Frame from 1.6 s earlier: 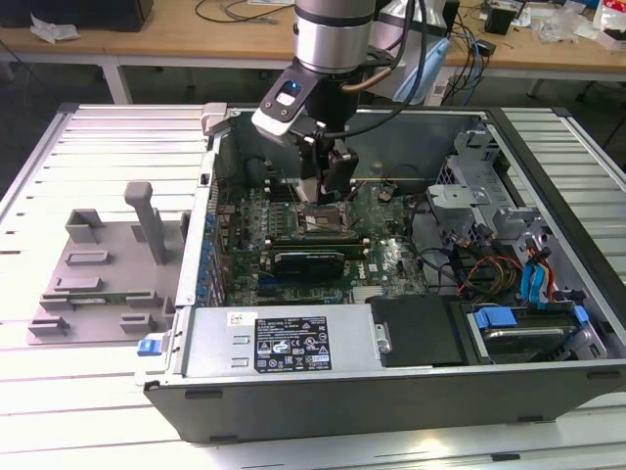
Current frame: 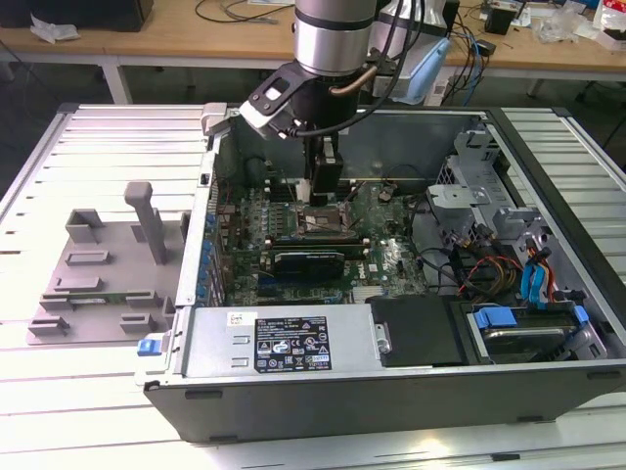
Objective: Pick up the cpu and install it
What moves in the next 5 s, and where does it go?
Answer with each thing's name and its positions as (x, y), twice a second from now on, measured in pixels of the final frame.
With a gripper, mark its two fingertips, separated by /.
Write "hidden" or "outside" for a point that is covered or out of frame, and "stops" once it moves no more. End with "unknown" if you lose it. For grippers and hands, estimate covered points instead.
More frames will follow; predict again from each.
square silver CPU: (316, 191) (316, 191) (316, 192) (316, 194) (317, 197) (318, 199) (319, 201) (320, 204) stops
gripper: (316, 205)/(312, 183) (316, 205)/(312, 184) (316, 206)/(312, 185) (316, 208)/(312, 186) (318, 210)/(314, 188) (319, 212)/(314, 191) (320, 215)/(316, 193) (321, 218)/(317, 197) stops

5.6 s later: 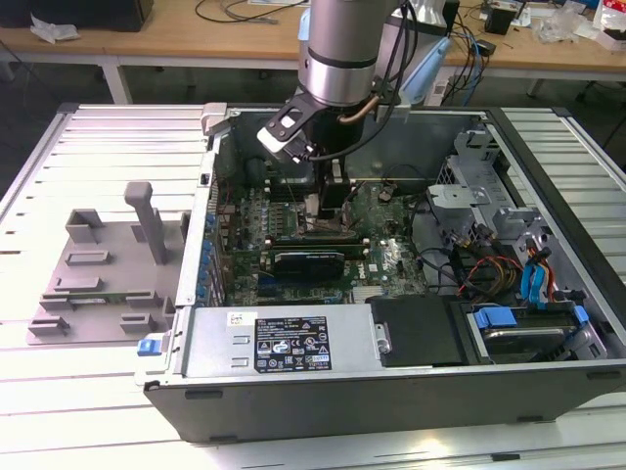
gripper: (324, 217)/(320, 197) (324, 214)/(320, 194) (324, 215)/(319, 195) (323, 218)/(319, 198) (323, 219)/(319, 199) (322, 220)/(318, 200) (322, 224)/(318, 204) (322, 226)/(318, 206) stops

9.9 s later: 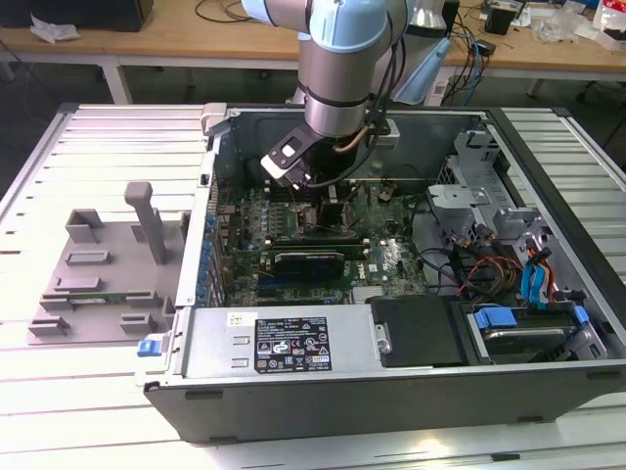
gripper: (321, 231)/(317, 208) (321, 231)/(317, 208) (322, 234)/(317, 210) (323, 232)/(319, 209) (318, 219)/(318, 219) (321, 218)/(321, 218) (322, 212)/(322, 212) (323, 210)/(322, 210) (323, 209)/(323, 208) (323, 205)/(323, 204) (323, 202)/(323, 202)

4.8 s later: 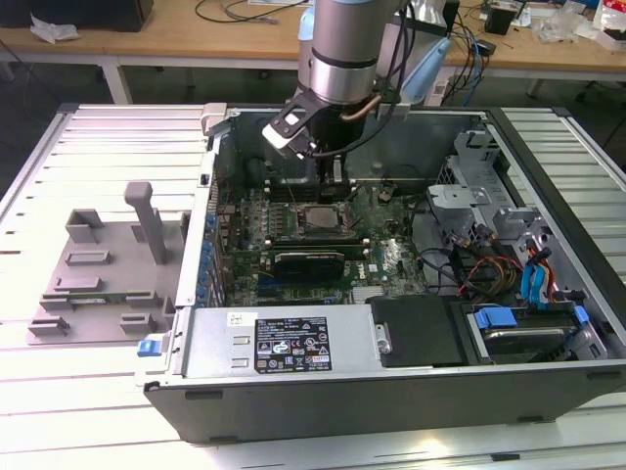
gripper: (323, 203)/(323, 203) (324, 201)/(324, 201) (324, 198)/(324, 197) (324, 194)/(324, 194) (325, 188)/(325, 188) (325, 186)/(325, 185) (328, 186)/(327, 185) (328, 186)/(328, 185) (329, 186)/(329, 185) (343, 185)/(343, 185) (364, 185)/(363, 185)

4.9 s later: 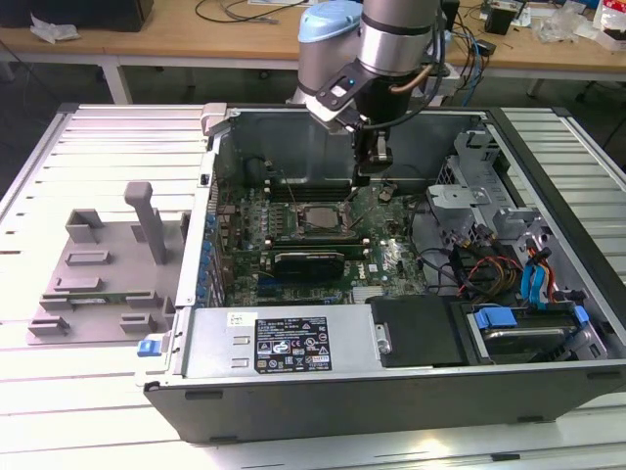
metal CPU socket retention frame: (359, 204) (359, 204) (359, 204) (359, 204) (359, 204) (359, 204) (354, 203) (346, 201) (341, 205) (335, 208) (330, 212)
gripper: (359, 185)/(359, 185) (371, 185)/(371, 185) (381, 185)/(381, 184) (391, 187)/(391, 187) (391, 193)/(391, 193) (385, 194)/(385, 194) (374, 195)/(374, 194) (360, 195)/(360, 195) (350, 195)/(349, 195) (343, 199)/(343, 199) (341, 200)/(340, 200)

